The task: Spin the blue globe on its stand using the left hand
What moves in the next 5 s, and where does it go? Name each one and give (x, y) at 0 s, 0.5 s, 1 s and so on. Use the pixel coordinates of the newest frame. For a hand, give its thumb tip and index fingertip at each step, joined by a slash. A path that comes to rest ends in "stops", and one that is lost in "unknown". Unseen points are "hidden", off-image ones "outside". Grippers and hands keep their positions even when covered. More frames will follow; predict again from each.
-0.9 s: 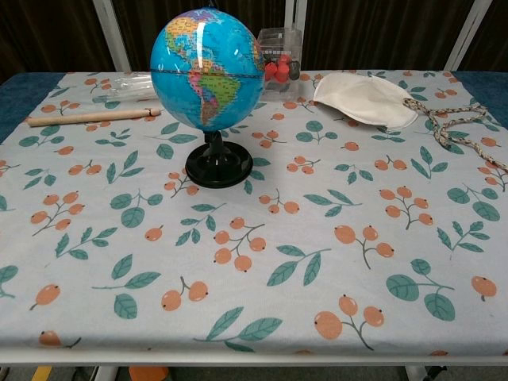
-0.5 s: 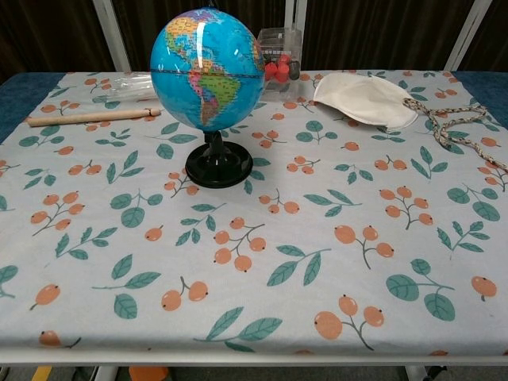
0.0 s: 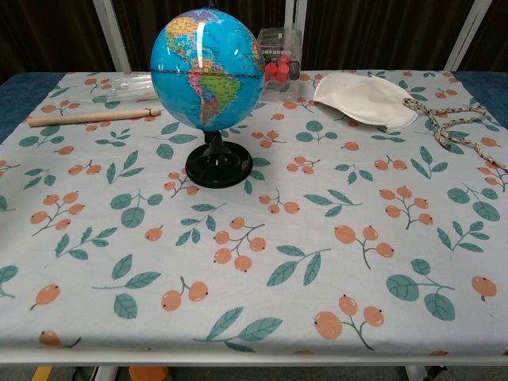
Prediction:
left robot hand: outside (48, 144)/(98, 10) (133, 137)/(190, 6) (155, 142)/(212, 15) (140, 140)/(190, 17) (116, 121)/(152, 5) (154, 143)/(205, 17) (170, 156)/(229, 26) (142, 152)/(194, 26) (107, 130)/(145, 11) (133, 132)/(174, 5)

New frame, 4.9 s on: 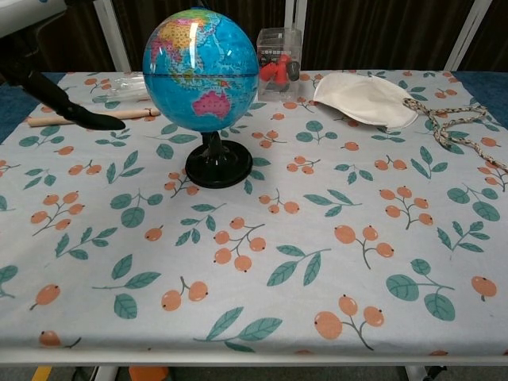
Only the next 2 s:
left robot hand: (125, 126)/(161, 0) (166, 156)/(228, 23) outside outside outside

